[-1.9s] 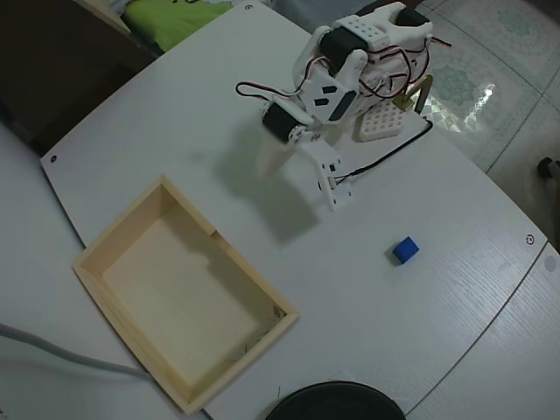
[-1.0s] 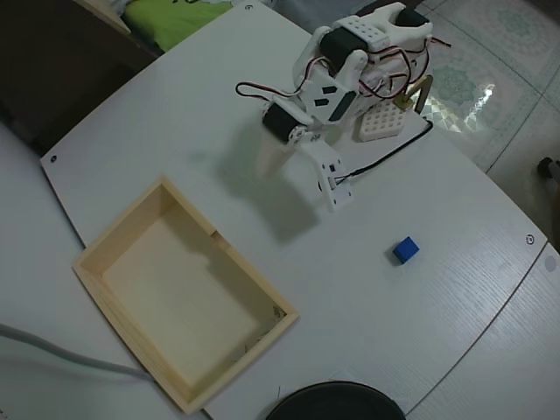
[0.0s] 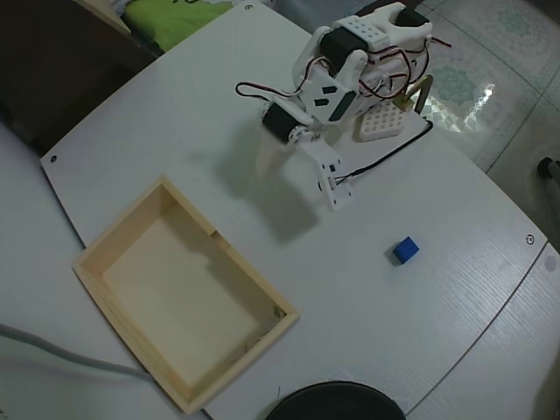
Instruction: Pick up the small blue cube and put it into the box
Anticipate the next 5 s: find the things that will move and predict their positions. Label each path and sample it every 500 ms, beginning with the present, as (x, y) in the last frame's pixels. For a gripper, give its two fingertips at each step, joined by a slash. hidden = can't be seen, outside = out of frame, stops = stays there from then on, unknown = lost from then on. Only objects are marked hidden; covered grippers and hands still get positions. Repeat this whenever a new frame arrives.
white robot gripper: (260, 177)/(265, 175) (260, 177)/(265, 175) (261, 177)/(266, 175) (260, 177)/(266, 176) (260, 176)/(265, 174) (271, 171)/(276, 169) (282, 166)/(286, 163) (311, 170)/(314, 168) (355, 191)/(357, 188) (391, 211)/(392, 205) (416, 228)/(413, 220)

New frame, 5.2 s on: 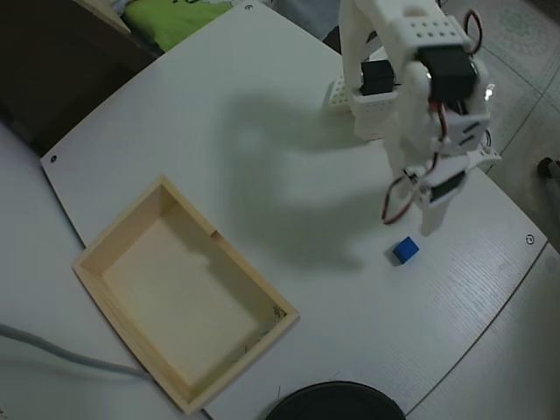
white robot gripper: (425, 235)/(422, 226) (437, 250)/(417, 222) (436, 253)/(411, 223) (433, 257)/(407, 227) (430, 258)/(404, 231) (427, 259)/(402, 234) (424, 260)/(400, 237) (421, 262)/(399, 240) (425, 265)/(400, 241) (416, 257)/(399, 241) (416, 256)/(400, 241)

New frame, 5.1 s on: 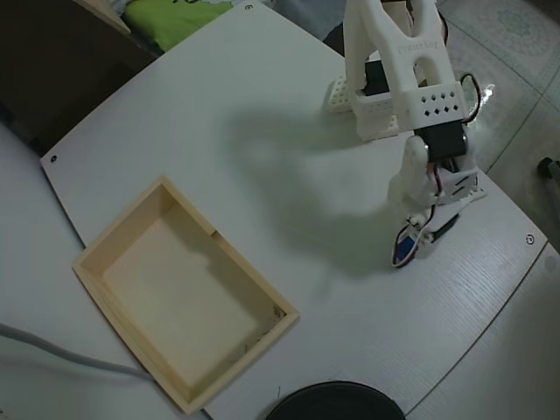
small blue cube: (406, 249) (390, 269) (301, 278) (221, 274) (191, 283) (215, 297) (238, 310) (252, 318) stops
white robot gripper: (417, 256)/(400, 241) (402, 277)/(386, 260) (312, 289)/(304, 268) (229, 288)/(226, 266) (184, 291)/(188, 267) (177, 288)/(188, 261) (170, 285)/(187, 256) (144, 276)/(169, 248) (155, 221)/(182, 206) (185, 169)/(211, 166) (224, 174)/(244, 170)

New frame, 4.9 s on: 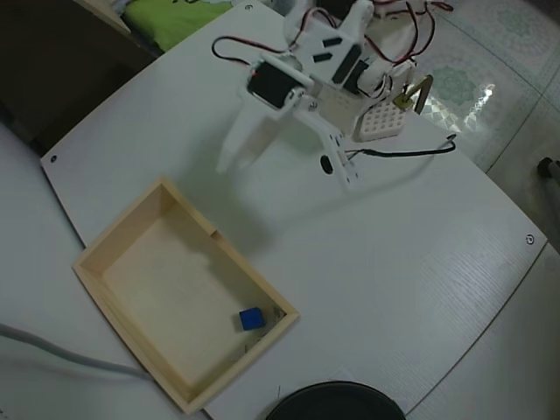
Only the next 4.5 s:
white robot gripper: (220, 171)/(242, 167) (239, 184)/(255, 180) (243, 192)/(261, 187) (243, 194)/(262, 188) (249, 191)/(262, 188) (257, 188)/(263, 187) stops

